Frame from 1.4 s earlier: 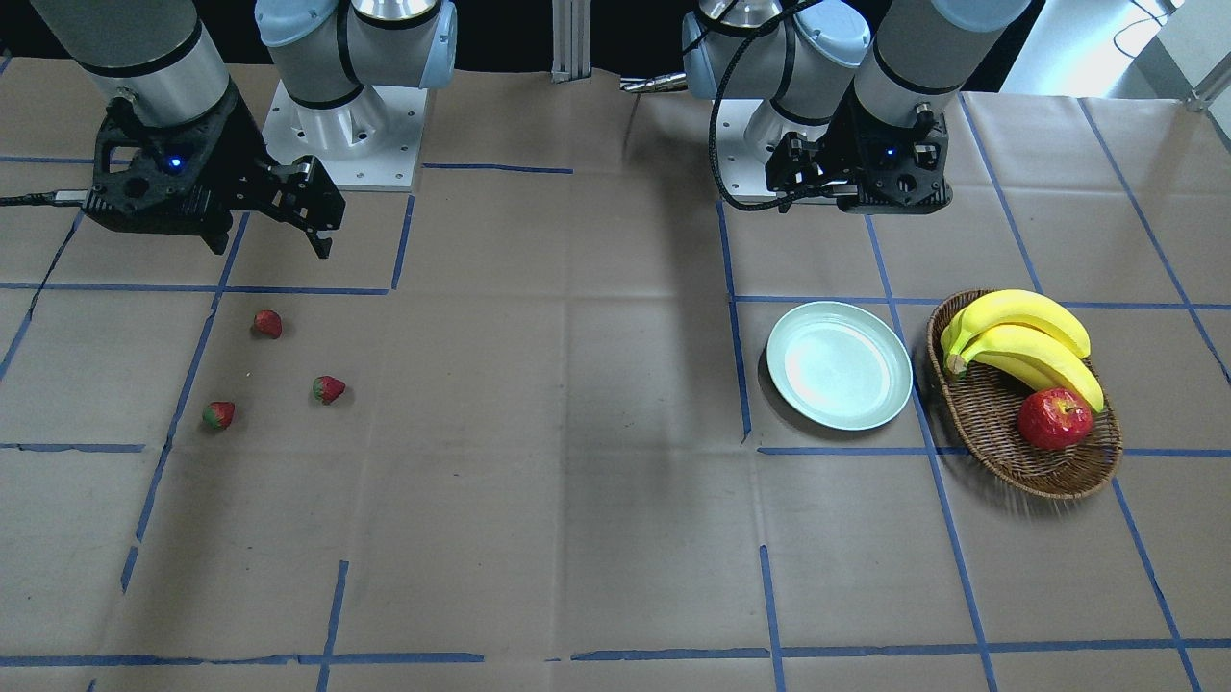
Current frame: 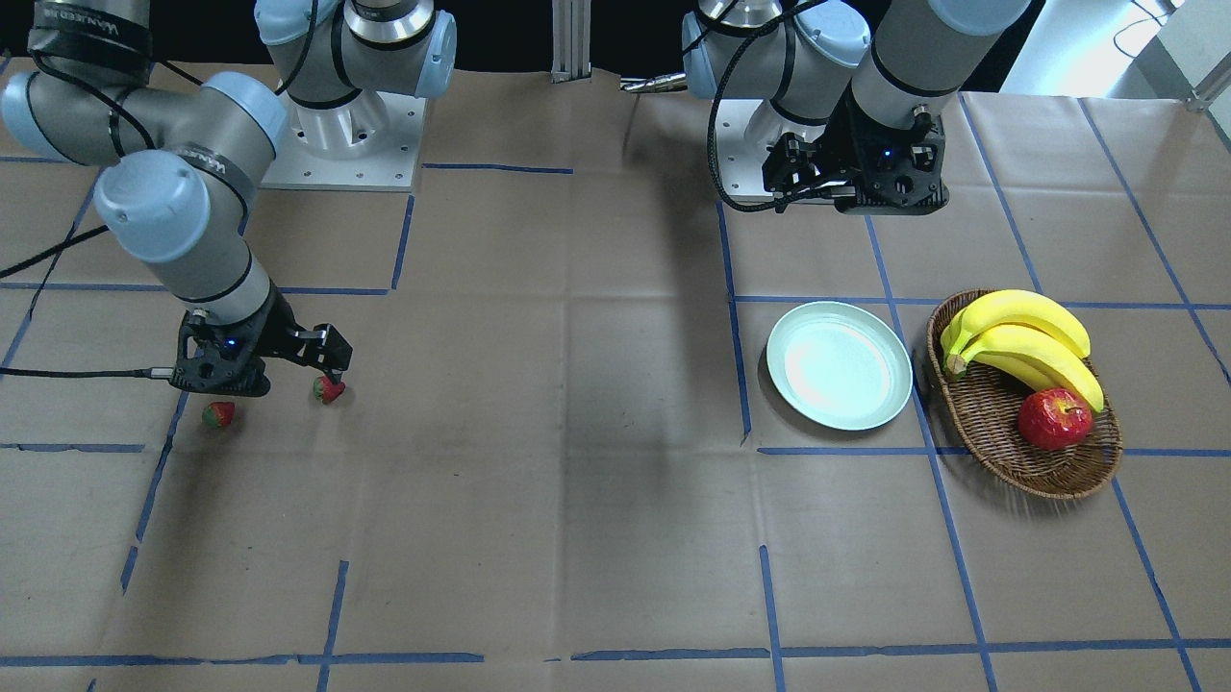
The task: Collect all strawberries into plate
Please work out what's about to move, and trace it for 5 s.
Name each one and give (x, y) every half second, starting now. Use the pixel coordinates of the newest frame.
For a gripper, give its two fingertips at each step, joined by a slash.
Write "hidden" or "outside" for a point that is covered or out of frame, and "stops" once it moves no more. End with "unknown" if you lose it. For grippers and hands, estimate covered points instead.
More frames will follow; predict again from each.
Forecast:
red strawberry: (329, 388) (329, 388) (329, 388) (330, 389) (336, 392) (331, 397) (416, 396) (520, 399) (562, 418) (579, 427) (579, 431)
robot's left gripper: (860, 209)/(782, 208) (873, 217)/(791, 216) (869, 220)/(787, 219) (862, 220)/(780, 217) (856, 219)/(773, 216) (854, 223)/(772, 219) (853, 226)/(771, 222) (848, 229)/(768, 226) (842, 240)/(764, 237) (832, 244)/(756, 241) (799, 265)/(727, 261)
robot's right gripper: (339, 380)/(268, 375) (370, 406)/(304, 402) (371, 397)/(306, 392) (368, 391)/(315, 388) (355, 394)/(327, 392) (347, 398)/(322, 397) (402, 399)/(375, 398) (547, 403)/(522, 400) (600, 420)/(575, 417) (591, 434)/(540, 426) (516, 414)/(442, 404)

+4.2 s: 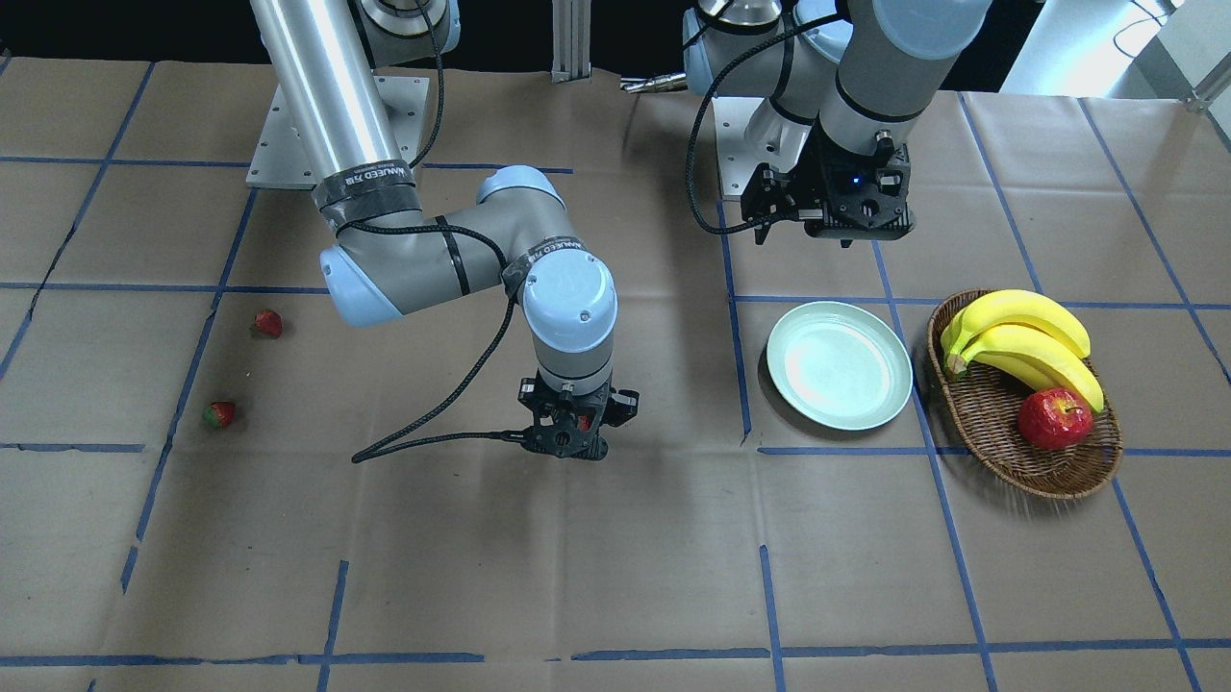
robot's left gripper: (839, 243)/(761, 240) (822, 247)/(748, 243) (777, 287)/(706, 283) (707, 368)/(636, 361) (645, 413)/(575, 408) (620, 433)/(552, 429) (617, 432)/(555, 428) (607, 430)/(561, 428) (597, 431)/(570, 430) (652, 408)/(624, 405) (767, 362)/(740, 358)
robot's right gripper: (595, 426)/(570, 422) (581, 432)/(513, 421) (458, 396)/(382, 388) (316, 347)/(240, 345) (251, 333)/(179, 333) (294, 311)/(231, 313) (298, 324)/(236, 325) (287, 335)/(242, 336) (285, 334)/(253, 334) (284, 333)/(260, 334) (269, 340)/(247, 340)

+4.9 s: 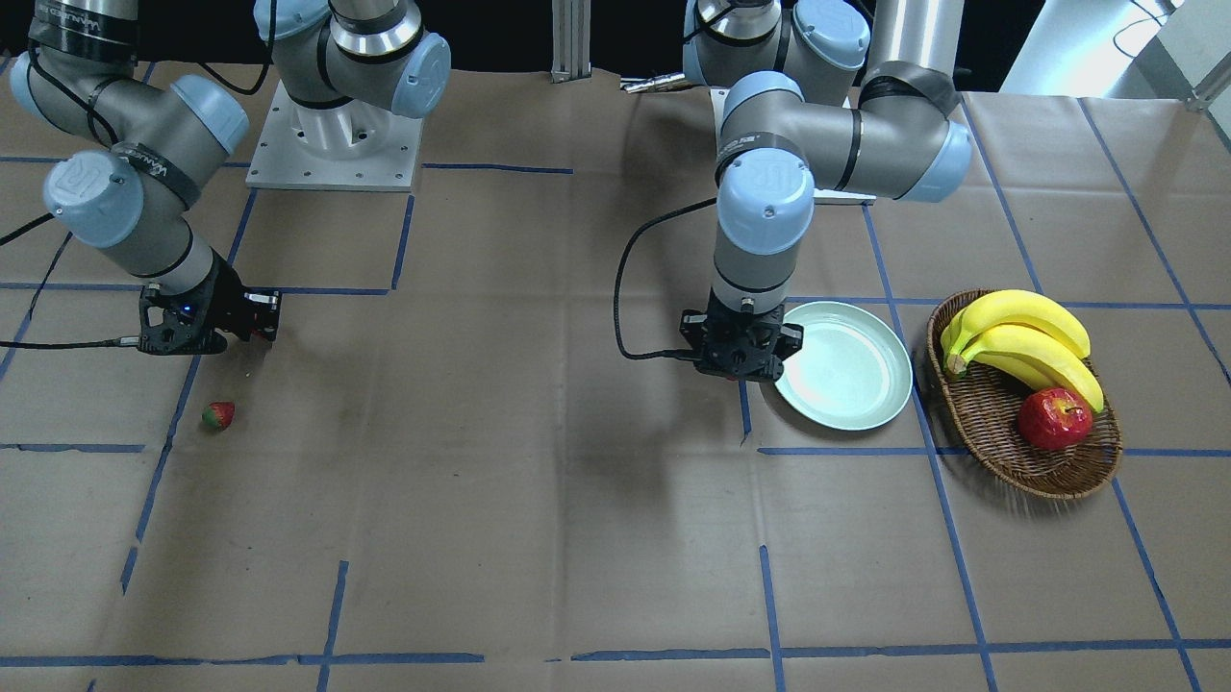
red strawberry: hidden hidden (423, 393) (479, 405) (535, 417) (563, 421) stops
robot's left gripper: (746, 372)/(718, 367) (820, 341)/(794, 335) (852, 347)/(825, 341) (870, 349)/(815, 336) (855, 353)/(797, 338) (826, 358)/(770, 342) (796, 362)/(739, 349) (738, 379)/(676, 370) (659, 406)/(591, 401) (614, 421)/(547, 424) (602, 422)/(540, 427)
robot's right gripper: (274, 337)/(252, 337) (282, 366)/(257, 366) (443, 401)/(419, 400) (564, 415)/(541, 412) (578, 423)/(555, 420) (579, 429)/(524, 421) (465, 414)/(388, 404) (301, 400)/(221, 396) (238, 413)/(163, 411) (249, 427)/(177, 426) (244, 425)/(196, 424)

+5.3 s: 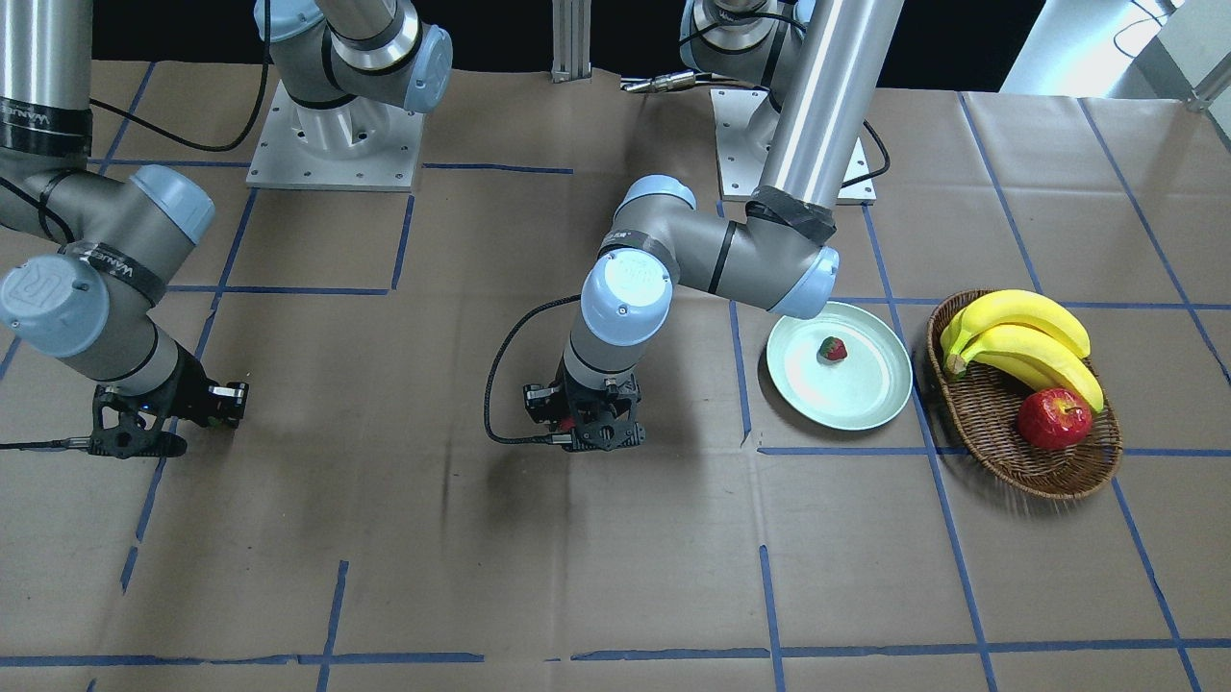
red strawberry: (564, 419) hidden hidden hidden hidden hidden hidden hidden hidden (812, 331) (812, 331)
robot's left gripper: (589, 424)/(549, 426) (590, 421)/(567, 421) (706, 386)/(682, 382) (816, 359)/(793, 353) (842, 361)/(809, 352) (846, 364)/(787, 348) (805, 365)/(746, 351) (720, 368)/(656, 361) (611, 411)/(545, 399) (584, 442)/(522, 423) (583, 433)/(528, 415)
robot's right gripper: (236, 422)/(211, 422) (216, 419)/(188, 418) (288, 417)/(260, 416) (462, 406)/(436, 404) (561, 420)/(536, 416) (580, 431)/(547, 426) (563, 431)/(487, 421) (415, 355)/(325, 348) (353, 268)/(260, 263) (350, 251)/(256, 247) (342, 257)/(247, 252)

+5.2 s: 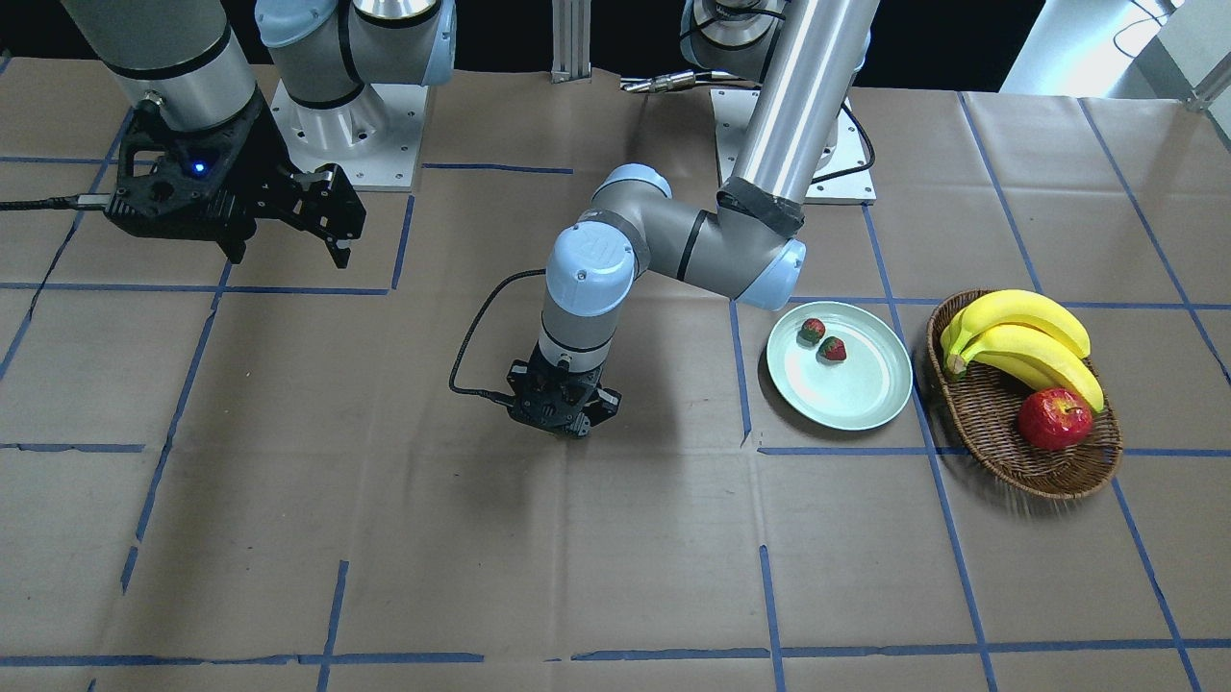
red strawberry: hidden hidden hidden (825, 358) (836, 375) (843, 375) stops
robot's left gripper: (574, 431)/(538, 419) (575, 434)/(552, 427) (722, 398)/(697, 390) (827, 362)/(804, 354) (844, 364)/(811, 352) (851, 368)/(793, 349) (808, 336)/(741, 323) (794, 246)/(712, 239) (787, 211)/(703, 207) stops

